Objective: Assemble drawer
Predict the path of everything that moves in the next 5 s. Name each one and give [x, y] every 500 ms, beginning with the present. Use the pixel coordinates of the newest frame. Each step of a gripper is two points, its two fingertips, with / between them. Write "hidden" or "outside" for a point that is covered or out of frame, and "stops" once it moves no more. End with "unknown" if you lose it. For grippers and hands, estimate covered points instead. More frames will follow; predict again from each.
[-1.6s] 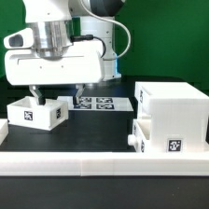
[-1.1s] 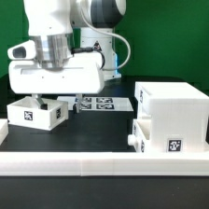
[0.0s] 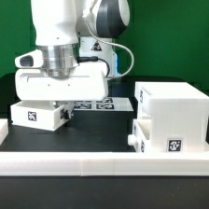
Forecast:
white drawer with knob: [41, 113] [52, 110] [60, 106] [60, 104] [64, 108] [75, 111] [87, 114] [101, 118] [107, 120] [112, 120] [118, 120]
gripper: [59, 119]/[67, 119] [69, 118]/[71, 118] [85, 106]/[87, 105] [83, 104]/[85, 104] [80, 108]/[82, 107] [80, 109]/[81, 109] [85, 112]/[86, 111] [88, 114]/[88, 113] [93, 116]/[93, 115] [99, 116]/[99, 116] [104, 116]/[104, 115]

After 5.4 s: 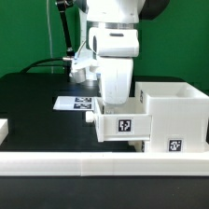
white drawer with knob: [121, 119] [126, 120] [131, 120] [132, 120] [132, 120] [132, 120] [132, 120] [132, 120] [140, 120] [152, 119] [161, 119]
gripper: [107, 115]/[107, 114] [109, 116]/[109, 116] [115, 116]/[115, 116] [116, 117]/[115, 116] [118, 122]/[113, 111] [121, 108]/[116, 98] [95, 94]/[92, 85] [81, 115]/[80, 103] [97, 121]/[95, 108] [112, 125]/[110, 112] [123, 125]/[119, 112]

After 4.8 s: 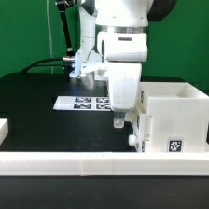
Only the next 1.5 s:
white drawer with knob: [160, 119] [163, 119] [165, 119] [167, 119]
gripper: [117, 125]/[114, 112] [127, 126]/[122, 113] [95, 123]/[95, 109] [94, 122]/[94, 110]

